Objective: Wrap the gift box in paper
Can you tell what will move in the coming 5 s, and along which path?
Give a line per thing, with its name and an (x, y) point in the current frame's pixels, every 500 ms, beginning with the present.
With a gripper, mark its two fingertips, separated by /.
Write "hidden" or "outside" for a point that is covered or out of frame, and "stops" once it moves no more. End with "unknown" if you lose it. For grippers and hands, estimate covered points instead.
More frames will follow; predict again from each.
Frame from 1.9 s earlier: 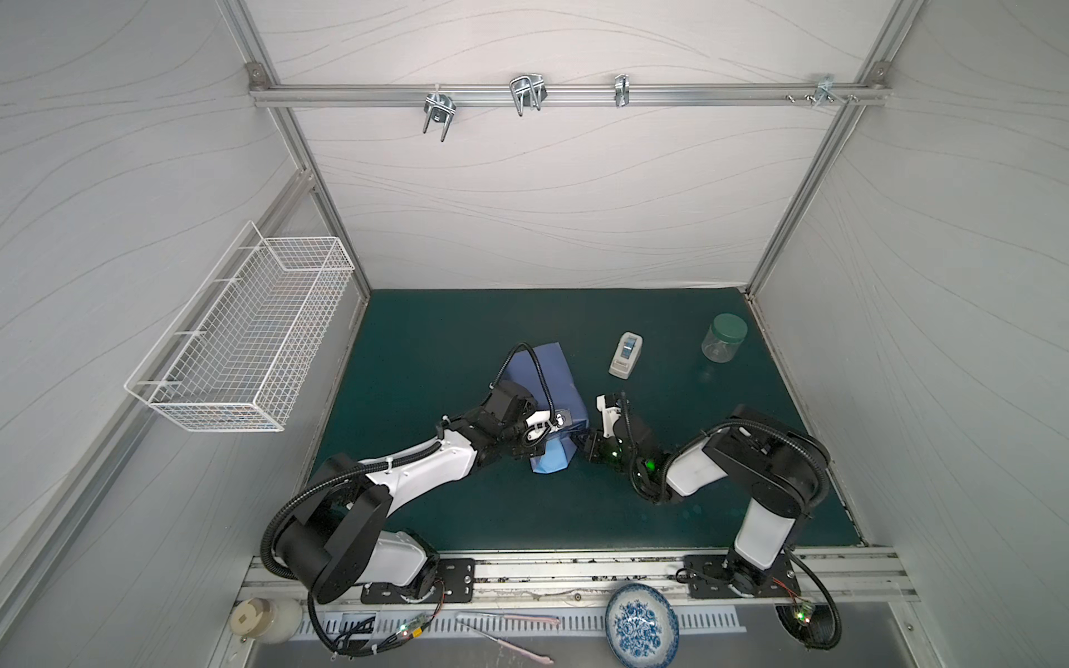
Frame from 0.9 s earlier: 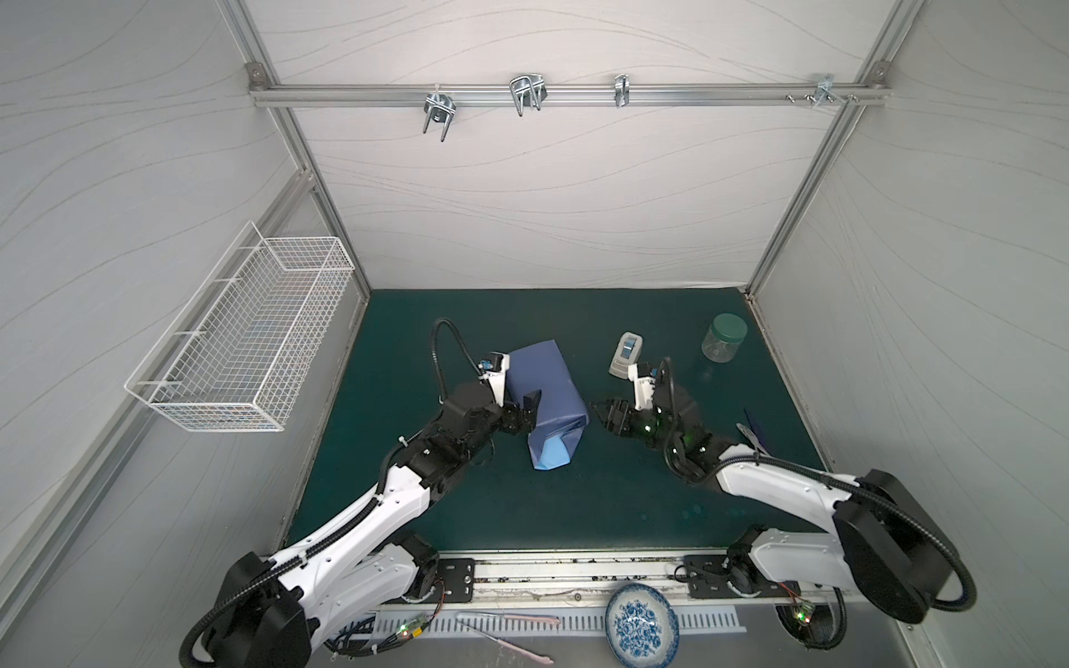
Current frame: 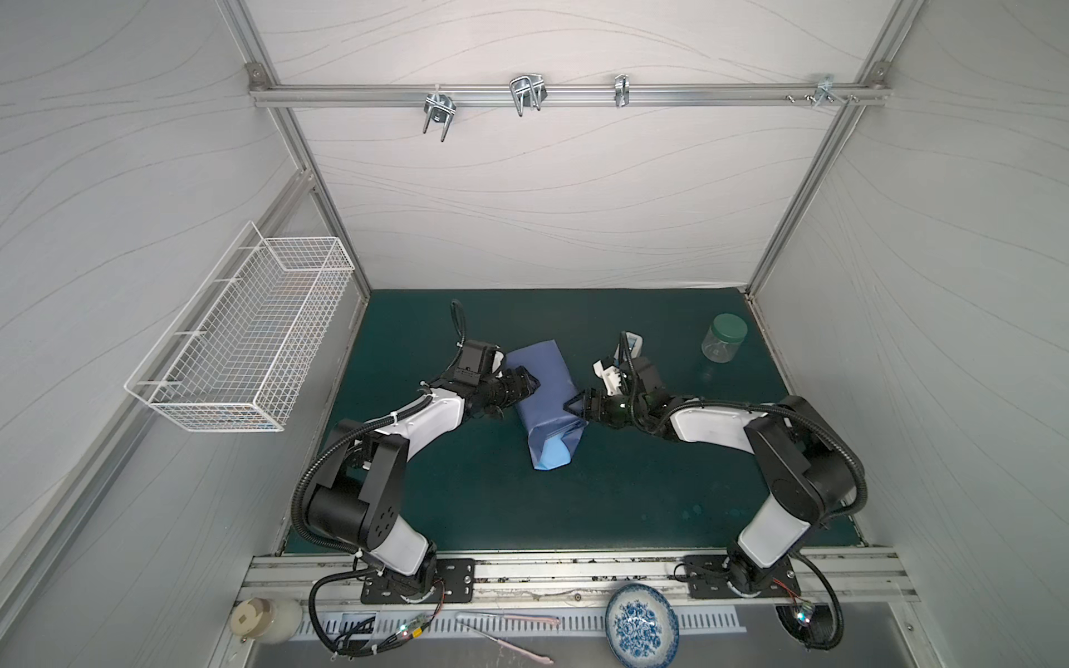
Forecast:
gift box in blue wrapping paper: (546, 401) (555, 408) (564, 415) stops
robot's left gripper: (516, 396)/(539, 384) (539, 403)/(562, 394) (502, 407)/(526, 399) (491, 449)/(510, 444) (508, 460)/(518, 460) (506, 457)/(517, 456) (508, 459)/(519, 458) (512, 455)/(523, 455) (520, 456)/(530, 457) (531, 456)/(539, 457) (538, 458)/(545, 459)
robot's right gripper: (563, 406)/(582, 412) (572, 430)/(593, 433) (579, 416)/(601, 408) (554, 417)/(564, 412) (554, 419)/(563, 415) (552, 435)/(571, 413) (574, 456)/(585, 419) (574, 443)/(580, 414) (575, 436)/(580, 412) stops

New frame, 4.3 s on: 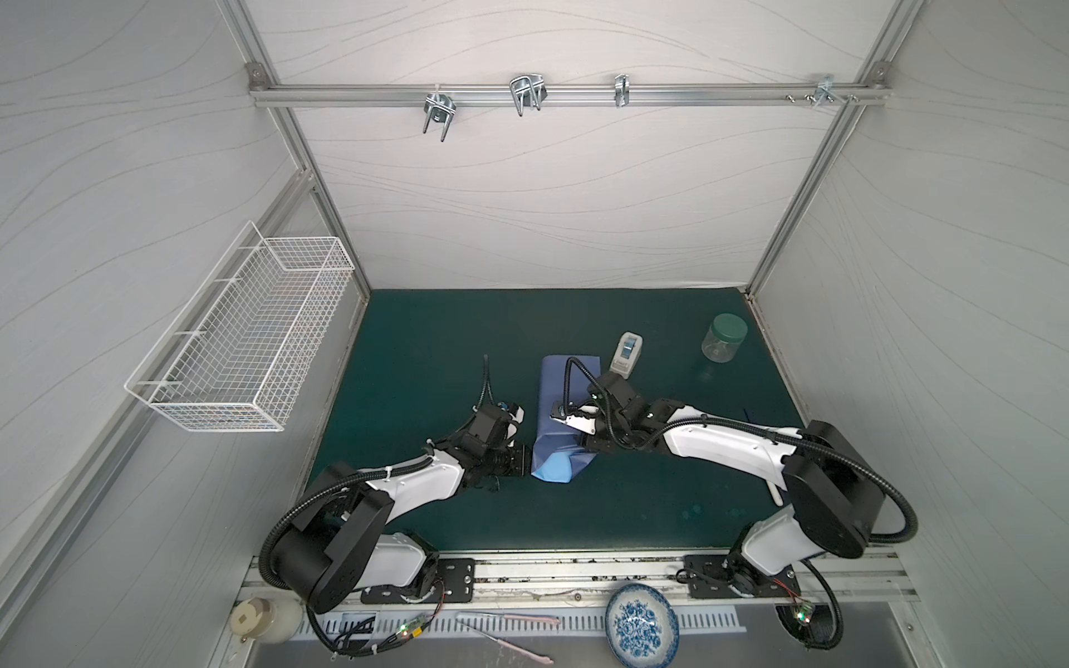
robot's left gripper: (527, 457)/(535, 458) (537, 458)/(545, 459) (541, 458)/(548, 458) (547, 455)/(554, 455) (557, 451)/(560, 451) (559, 447)/(560, 447) (557, 450)/(559, 450) (549, 445)/(552, 445) (556, 446)/(558, 446) (565, 452)/(568, 452) (552, 447)/(554, 447)

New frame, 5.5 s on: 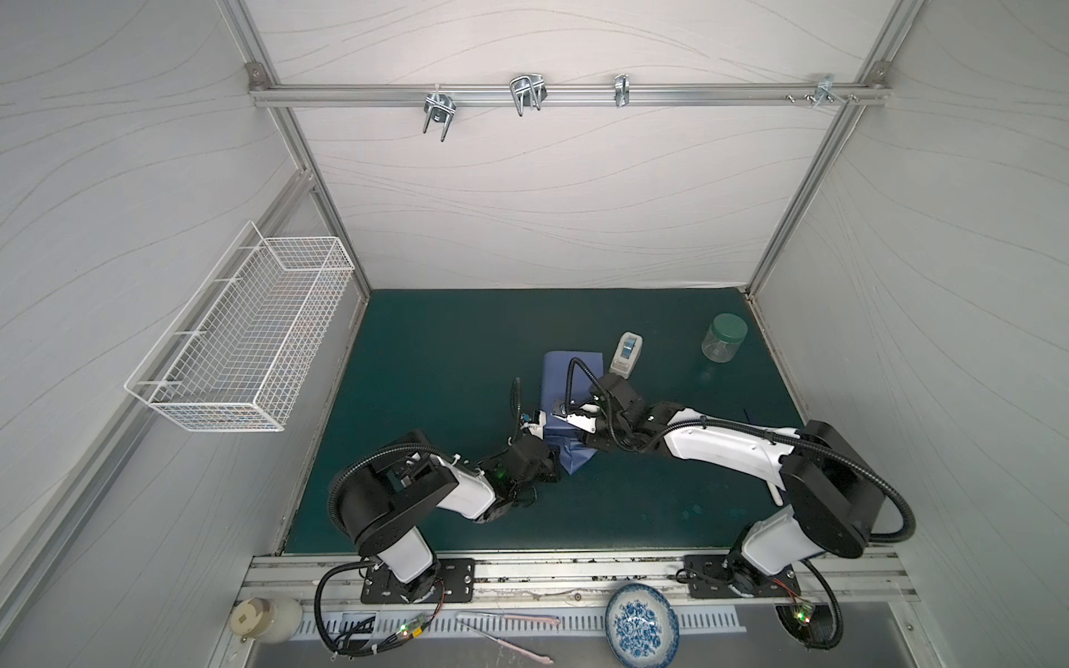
robot's left gripper: (558, 449)/(560, 449) (569, 460)/(571, 460) (559, 448)/(560, 448) (557, 442)/(558, 442) (549, 444)/(557, 443) (539, 435)/(550, 438) (507, 410)/(529, 410) (544, 393)/(562, 392) (560, 392)/(576, 391) stops
robot's right gripper: (575, 431)/(580, 410) (576, 431)/(581, 410) (576, 431)/(581, 410) (576, 430)/(581, 410) (576, 430)/(581, 410) (575, 431)/(580, 410) (572, 427)/(584, 398) (580, 485)/(586, 462) (569, 478)/(572, 455) (568, 471)/(569, 452) (572, 466)/(573, 450)

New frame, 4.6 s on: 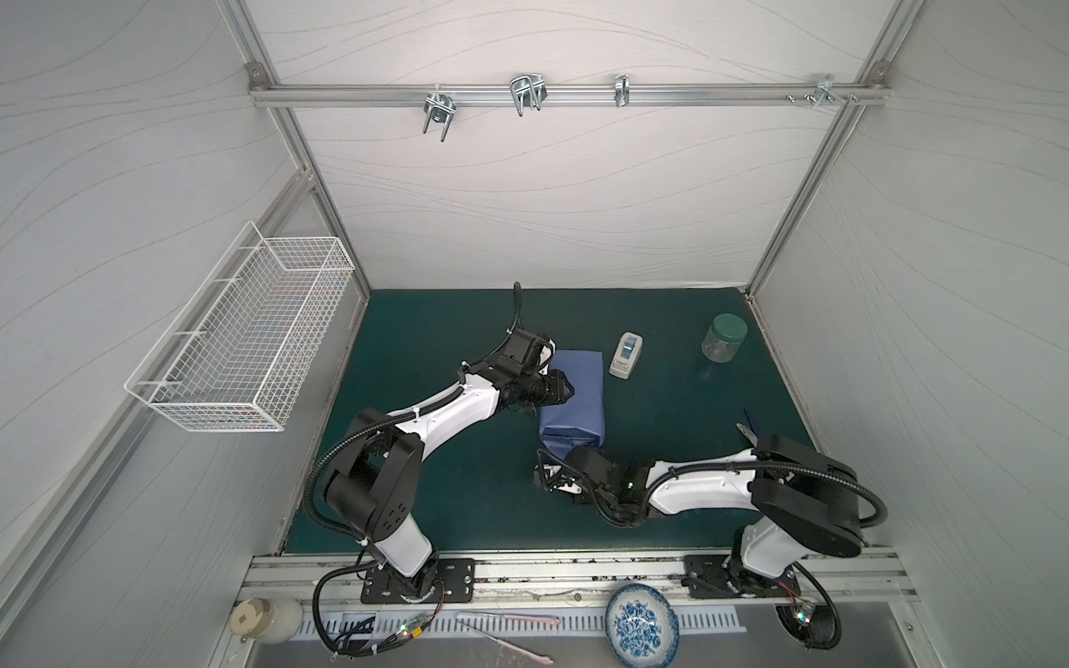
robot's left gripper: (558, 392)/(573, 391) (558, 392)/(572, 391) (558, 391)/(572, 391) (549, 389)/(563, 389) (520, 392)/(539, 397) (515, 387)/(534, 392) (515, 387)/(534, 392) (516, 390)/(535, 396) (529, 410)/(541, 419) (563, 441)/(567, 458) (568, 442)/(566, 460)
robot's right gripper: (569, 470)/(570, 452) (573, 465)/(574, 450) (578, 460)/(578, 455) (578, 454)/(578, 454) (578, 462)/(580, 450) (581, 460)/(583, 444) (580, 453)/(580, 451) (579, 445)/(579, 445) (581, 436)/(581, 436) (614, 395)/(631, 382) (585, 373)/(608, 366)

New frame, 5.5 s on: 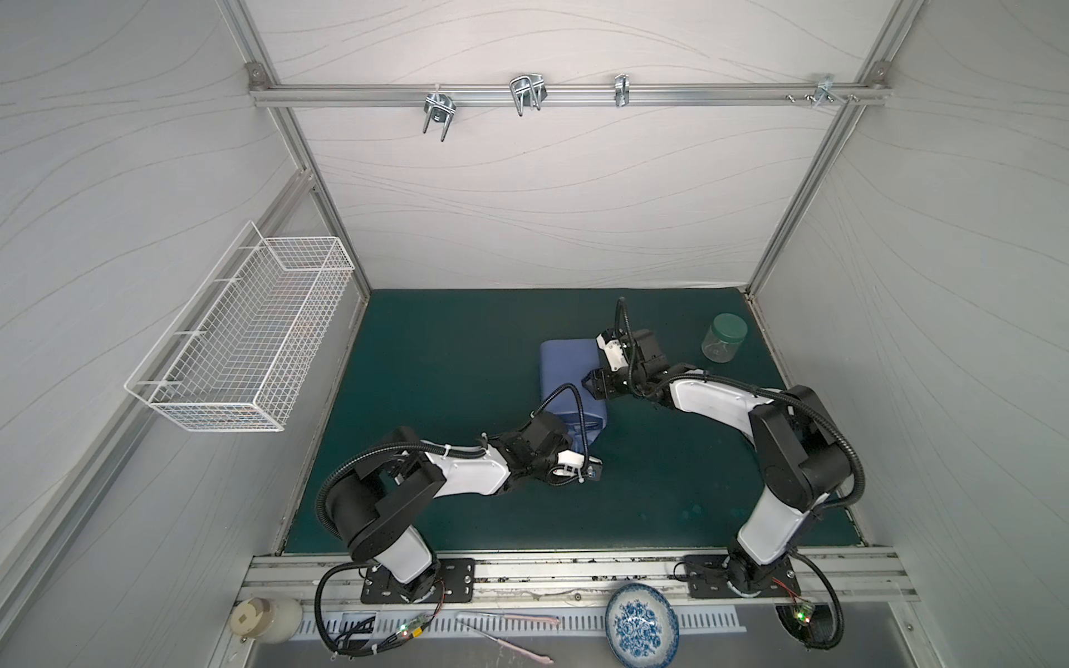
robot's right gripper: (583, 381)/(605, 375) (583, 382)/(605, 376) (583, 382)/(605, 376) (583, 382)/(603, 376) (583, 382)/(603, 376) (583, 382)/(603, 376) (582, 382)/(603, 376) (583, 383)/(603, 377) (584, 388)/(605, 382) (604, 387)/(627, 379) (601, 459)/(610, 452)

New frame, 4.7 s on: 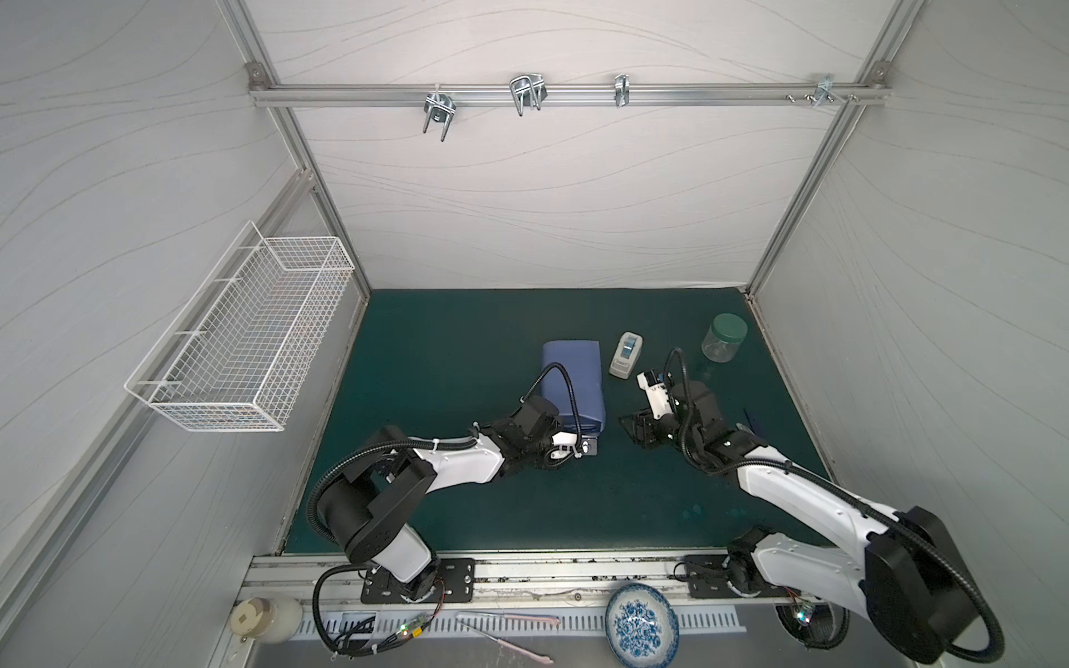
robot's left gripper: (567, 438)/(567, 439) (566, 439)/(566, 439) (566, 439)/(566, 440) (564, 441)/(564, 441) (564, 441)/(564, 442) (564, 440)/(564, 441) (562, 422)/(564, 449) (558, 416)/(559, 458) (564, 407)/(564, 446) stops
robot's right gripper: (617, 421)/(633, 415) (590, 461)/(599, 453) (575, 449)/(584, 439) (571, 445)/(581, 434) stops

